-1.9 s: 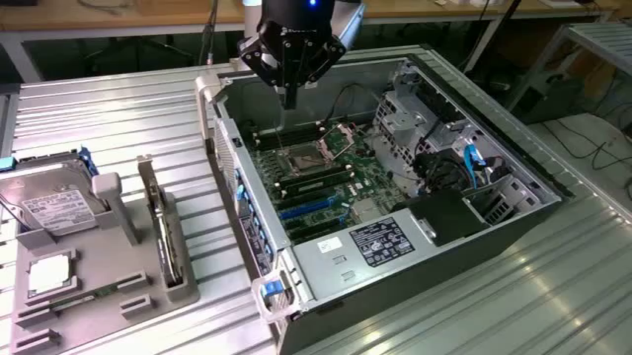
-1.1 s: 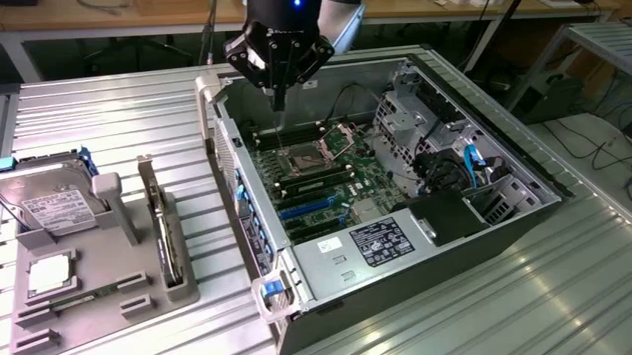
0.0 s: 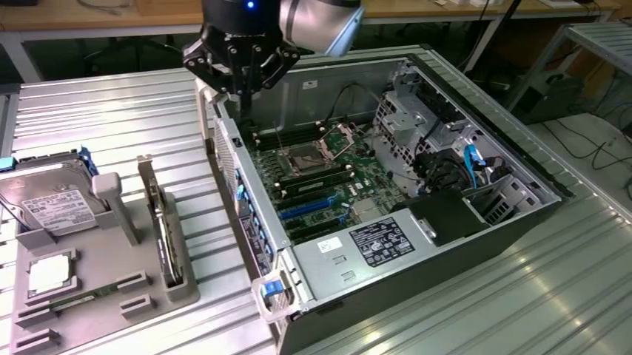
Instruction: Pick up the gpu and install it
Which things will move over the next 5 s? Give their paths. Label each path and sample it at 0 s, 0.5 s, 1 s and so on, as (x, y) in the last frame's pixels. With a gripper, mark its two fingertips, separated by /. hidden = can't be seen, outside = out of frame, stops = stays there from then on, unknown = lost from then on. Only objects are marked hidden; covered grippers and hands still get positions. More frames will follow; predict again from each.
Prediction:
gripper: (244, 112)/(243, 112) (228, 116)/(228, 116) (210, 119)/(210, 119) (197, 121)/(196, 122) (184, 124)/(184, 124) (172, 127)/(171, 127) (159, 129)/(158, 129) (146, 132)/(146, 132) (143, 133)/(143, 133) (140, 135)/(139, 135) (135, 136)/(134, 137)

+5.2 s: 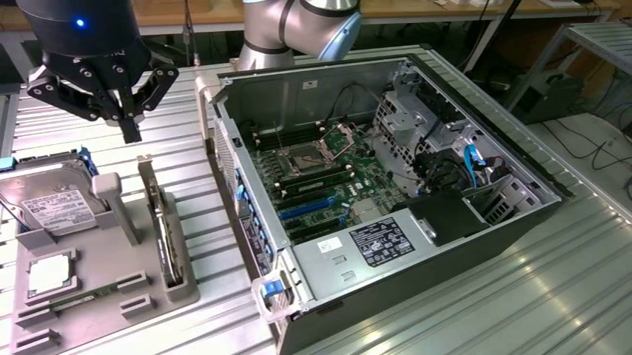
gripper: (133, 137)/(133, 137) (133, 137)/(133, 137) (133, 137)/(133, 137) (135, 137)/(132, 137) (148, 133)/(118, 140) (156, 130)/(107, 140) (161, 132)/(102, 144) (164, 140)/(105, 152) (166, 148)/(108, 159) (169, 159)/(111, 170) (171, 166)/(114, 177)

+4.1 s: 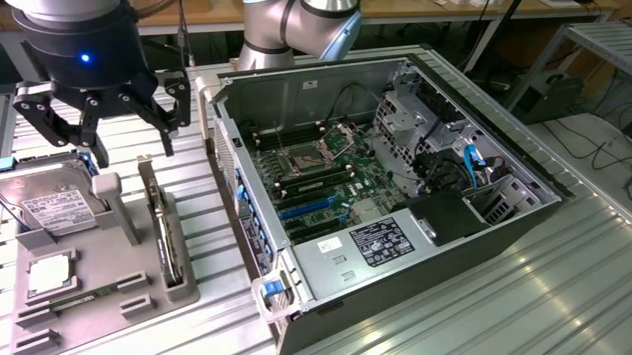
gripper: (167, 151)/(108, 162) (169, 161)/(112, 172) (171, 167)/(114, 179) (174, 177)/(117, 189) (176, 185)/(121, 197) (177, 189)/(123, 202) (178, 194)/(125, 206) (180, 200)/(128, 212) (181, 204)/(130, 216) (182, 209)/(133, 221) (183, 212)/(134, 225)

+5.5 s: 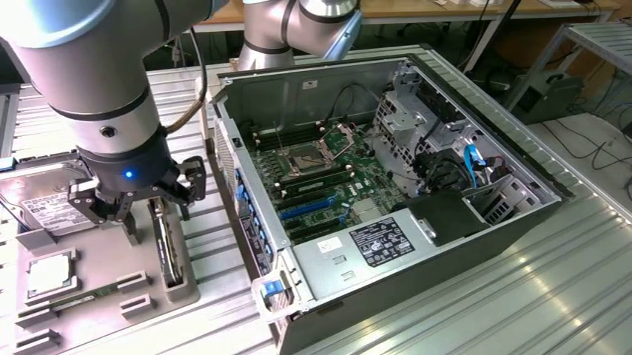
gripper: (184, 216)/(136, 228) (186, 220)/(138, 232) (187, 224)/(140, 236) (188, 228)/(141, 240) (188, 228)/(142, 240) (187, 228)/(142, 240) (180, 231)/(151, 239) (179, 232)/(152, 239) (179, 234)/(152, 241) stops

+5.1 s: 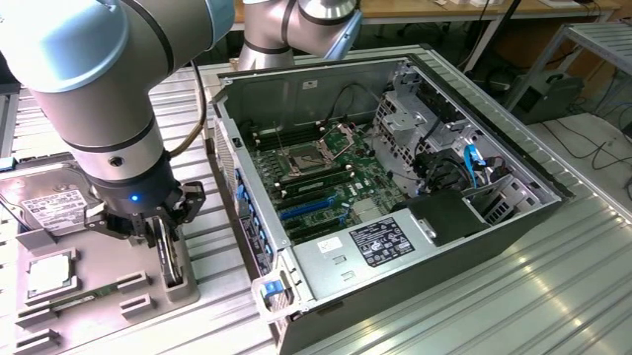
graphics card: (163, 231) (162, 230) (161, 229) (161, 229) (160, 228) (156, 220) (152, 211) (148, 203) (144, 194) (138, 182) (133, 169)
gripper: (175, 236)/(155, 242) (172, 237)/(158, 241) (172, 237)/(158, 241) (172, 237)/(158, 241) (169, 231)/(155, 235) (166, 222)/(151, 226) (162, 212)/(147, 216) (159, 202)/(143, 206) (154, 190)/(137, 193) (149, 177)/(132, 181) (145, 164)/(126, 168)

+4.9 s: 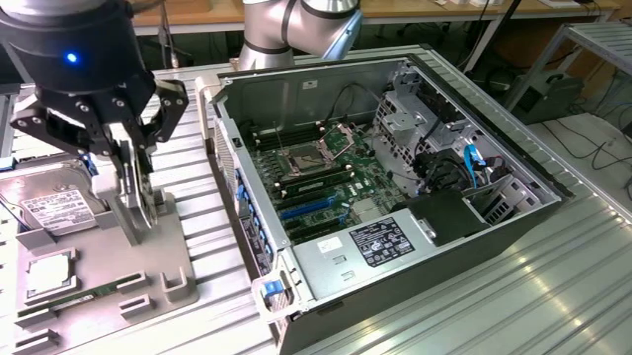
graphics card: (134, 172) (129, 159) (123, 144) (122, 139) (122, 139) (122, 139) (126, 138) (129, 137) (136, 136) (146, 133) (156, 130)
gripper: (146, 167)/(127, 170) (139, 149)/(119, 153) (133, 133)/(112, 137) (132, 129)/(110, 133) (133, 129)/(111, 133) (133, 129)/(111, 133) (134, 129)/(112, 132) (140, 128)/(118, 131) (146, 127)/(125, 130) (152, 126)/(132, 129) (169, 123)/(149, 126)

